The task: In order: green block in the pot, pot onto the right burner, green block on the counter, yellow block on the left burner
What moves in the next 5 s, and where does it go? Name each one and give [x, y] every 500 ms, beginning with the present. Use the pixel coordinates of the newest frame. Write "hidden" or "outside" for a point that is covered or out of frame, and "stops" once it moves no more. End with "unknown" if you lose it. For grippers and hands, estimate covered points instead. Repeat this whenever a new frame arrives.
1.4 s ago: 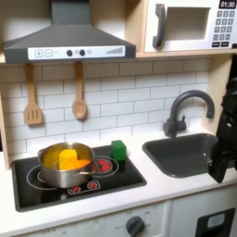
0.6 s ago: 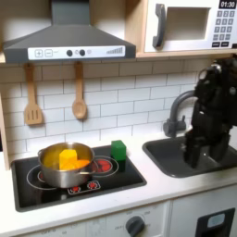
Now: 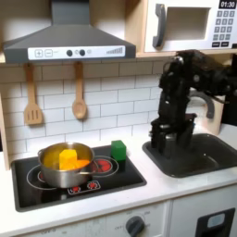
gripper: [170, 144] [160, 141] [147, 138] [137, 136] [134, 131] [129, 128] [125, 132] [122, 136] [120, 142] [119, 146] [121, 148]

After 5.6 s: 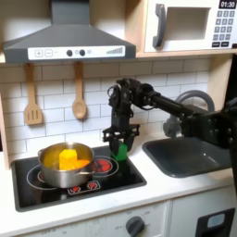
green block: [119, 151] [119, 145] [117, 133] [111, 123] [101, 113] [89, 113] [77, 127] [75, 139] [71, 144] [66, 156] [63, 164]
gripper: [121, 149] [123, 144] [121, 130] [115, 114] [103, 109] [91, 108] [80, 122] [78, 135] [73, 139] [72, 146] [71, 150]

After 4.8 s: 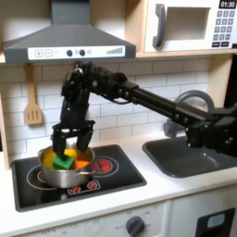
green block: [63, 164] [63, 164] [63, 163] [63, 163] [63, 163] [64, 162] [70, 162] [78, 161] [87, 160] [90, 160] [90, 160]
steel pot: [67, 165] [67, 165] [67, 165] [67, 165] [67, 165] [68, 165] [73, 165] [82, 163] [92, 162] [94, 161] [94, 161]
yellow block: [69, 158] [69, 158] [69, 158] [69, 158] [69, 158] [70, 158] [75, 158] [84, 157] [93, 156] [95, 156] [95, 156]
orange toy carrot: [77, 166] [77, 166] [77, 166] [77, 166] [77, 166] [78, 165] [83, 165] [90, 164] [98, 163] [101, 163] [101, 163]
gripper: [71, 148] [74, 151] [81, 149] [83, 149] [80, 149] [81, 156] [89, 158] [100, 159] [110, 158] [110, 150] [110, 137]

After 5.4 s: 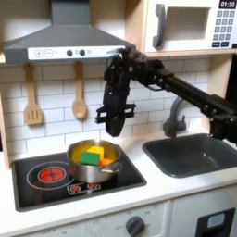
gripper: [114, 130] [118, 127] [116, 135] [104, 138] [101, 146] [100, 149] [94, 152] [93, 153] [94, 158] [94, 159] [92, 162]

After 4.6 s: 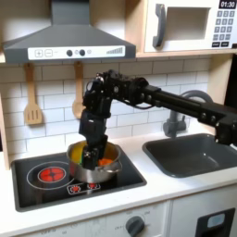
gripper: [94, 159] [92, 162] [92, 161] [93, 162] [91, 158] [90, 150] [90, 149] [89, 150] [88, 153] [86, 154] [88, 149]

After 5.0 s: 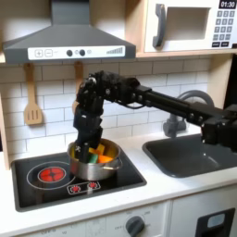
green block: [88, 160] [88, 160] [87, 160] [87, 160] [86, 161] [87, 160] [88, 160] [88, 159] [90, 151] [92, 139] [108, 128]
steel pot: [94, 160] [94, 160] [94, 160] [94, 160] [95, 159] [97, 159] [98, 160] stops
yellow block: [96, 152] [96, 152] [96, 153] [97, 153] [100, 151] [104, 151] [107, 151] [108, 153] [106, 153] [103, 154] [103, 154]
gripper: [88, 149] [93, 147] [93, 151] [92, 152] [92, 156] [91, 157] [91, 157] [91, 156] [91, 149] [94, 135] [106, 121]

